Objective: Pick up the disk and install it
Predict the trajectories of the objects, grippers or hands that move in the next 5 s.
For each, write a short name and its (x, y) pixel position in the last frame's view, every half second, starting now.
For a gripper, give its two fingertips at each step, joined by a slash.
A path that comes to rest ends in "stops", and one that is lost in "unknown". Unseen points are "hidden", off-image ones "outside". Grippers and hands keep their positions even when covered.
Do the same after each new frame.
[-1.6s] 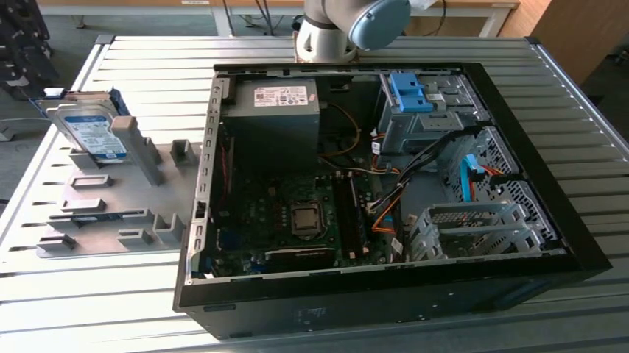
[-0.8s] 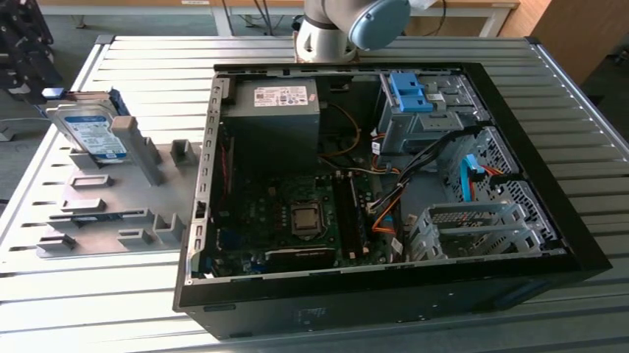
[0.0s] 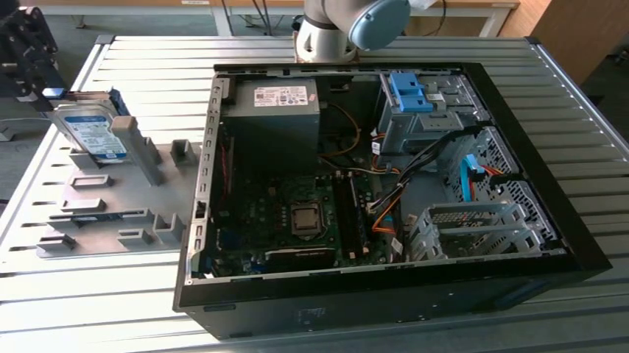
gripper: (59, 89)/(46, 110) (62, 94)/(50, 115) (63, 98)/(53, 116) (64, 98)/(53, 115) (65, 97)/(54, 114) (65, 98)/(54, 116) stops

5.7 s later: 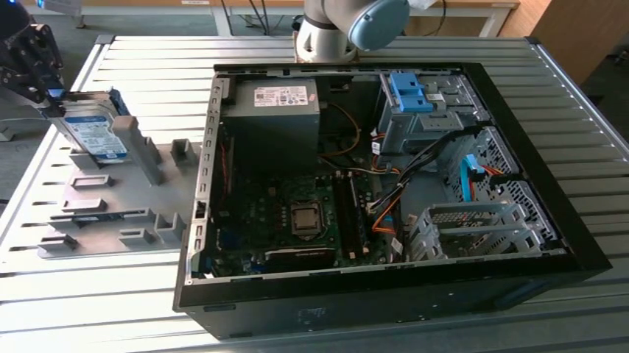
hard disk in blue caddy: (93, 127) (93, 126) (92, 126) (91, 125) (90, 124) (88, 119) (85, 115) (82, 111) (79, 107) (76, 103) (72, 97)
gripper: (64, 103)/(57, 115) (64, 103)/(57, 116) (64, 103)/(57, 116) (63, 102)/(56, 114) (60, 98)/(53, 110) (58, 95)/(50, 107) (54, 90)/(46, 102) (50, 84)/(42, 97) (46, 78)/(37, 91) (41, 72)/(33, 85) (36, 66)/(27, 78)

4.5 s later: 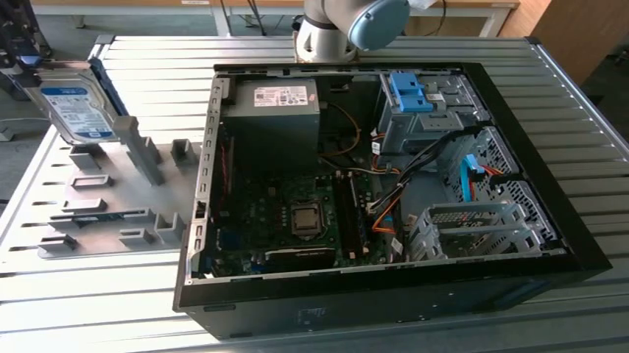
hard disk in blue caddy: (76, 103) (72, 97) (69, 91) (65, 86) (61, 81) (58, 75) (54, 69) (51, 64) (47, 58) (43, 51) (38, 45)
gripper: (41, 72)/(33, 85) (36, 66)/(27, 78) (32, 60)/(22, 72) (27, 53)/(17, 65) (22, 47)/(12, 59) (17, 40)/(6, 52) (11, 33)/(0, 45) (6, 26)/outside (1, 19)/outside outside outside

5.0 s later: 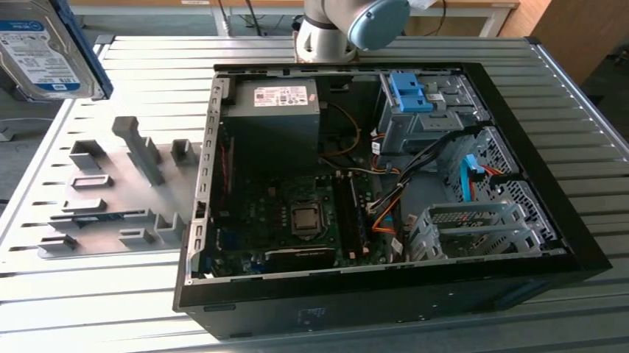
hard disk in blue caddy: (38, 45) (33, 38) (29, 31) (26, 26) (23, 21) (20, 16) (19, 14) (19, 14) (18, 16) (16, 20) (16, 22)

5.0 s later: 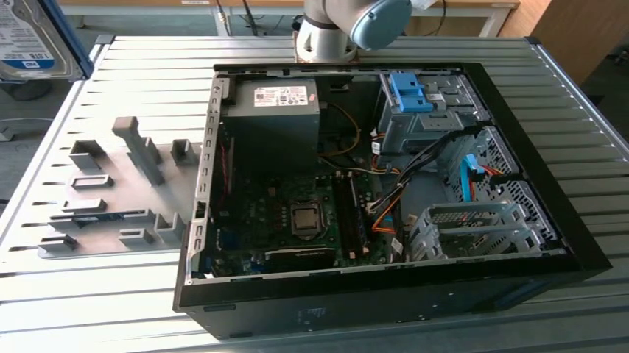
hard disk in blue caddy: (16, 22) (24, 22) (32, 22) (38, 22) (38, 22) (39, 22) (44, 22) (48, 22) (54, 22) (62, 22) (71, 22)

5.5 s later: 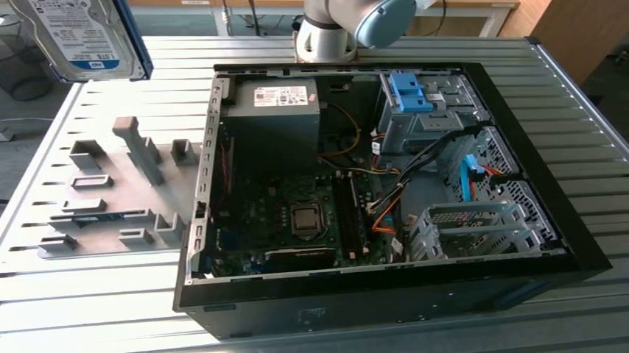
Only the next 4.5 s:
hard disk in blue caddy: (79, 22) (79, 26) (79, 32) (87, 35) (98, 36) (109, 37) (125, 37) (142, 37) (156, 37) (167, 37)

